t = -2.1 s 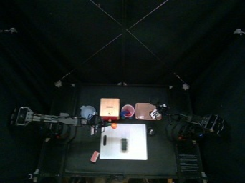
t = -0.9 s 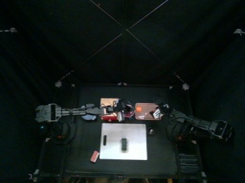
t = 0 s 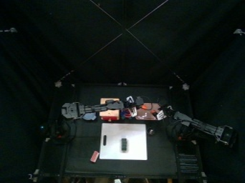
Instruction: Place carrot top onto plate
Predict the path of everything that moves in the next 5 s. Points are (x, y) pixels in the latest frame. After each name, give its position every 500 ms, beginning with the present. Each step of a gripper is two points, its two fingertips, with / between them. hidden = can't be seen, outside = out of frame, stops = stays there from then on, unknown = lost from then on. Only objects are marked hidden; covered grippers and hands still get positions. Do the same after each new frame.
toy carrot top with green leaves: (141, 107) (135, 115) (131, 123) (131, 123) (131, 123) (131, 123) (131, 123) (128, 122) stops
robot's left gripper: (140, 105)/(141, 109) (140, 104)/(142, 111) (141, 102)/(142, 109) (135, 103)/(137, 110) (126, 106)/(128, 114) (121, 108)/(122, 115) (118, 108)/(119, 115) (117, 108)/(118, 115) stops
robot's right gripper: (152, 114)/(157, 109) (152, 114)/(158, 110) (152, 114)/(157, 110) (147, 119)/(151, 114) (136, 125)/(139, 118) (132, 125)/(135, 118) (130, 126)/(133, 119) (130, 126)/(133, 119) (130, 125)/(133, 119) (129, 127)/(132, 120) (128, 134)/(129, 126)

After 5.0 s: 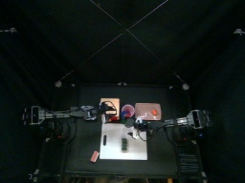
toy carrot top with green leaves: (127, 122) hidden hidden hidden hidden hidden (128, 126) (130, 128) (132, 128) stops
robot's left gripper: (115, 109)/(117, 116) (115, 109)/(117, 116) (113, 109)/(114, 116) (108, 109)/(109, 117) stops
robot's right gripper: (128, 134)/(129, 126) (125, 133)/(126, 124) (123, 129)/(123, 121) (122, 126)/(122, 119) (121, 126)/(122, 120) (121, 124)/(122, 122) (123, 127)/(124, 125) (130, 128)/(130, 126) (136, 129)/(137, 126) (135, 131)/(137, 122) (135, 130)/(137, 122)

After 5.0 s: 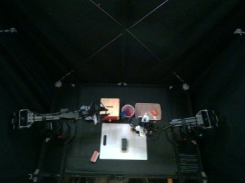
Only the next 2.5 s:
toy carrot top with green leaves: (132, 128) (132, 128) (133, 128) (135, 126) (140, 118) (143, 109)
robot's right gripper: (135, 130)/(137, 122) (133, 134)/(134, 125) (132, 135)/(133, 126) (132, 131)/(133, 126) (140, 120)/(142, 116) (143, 113)/(146, 109)

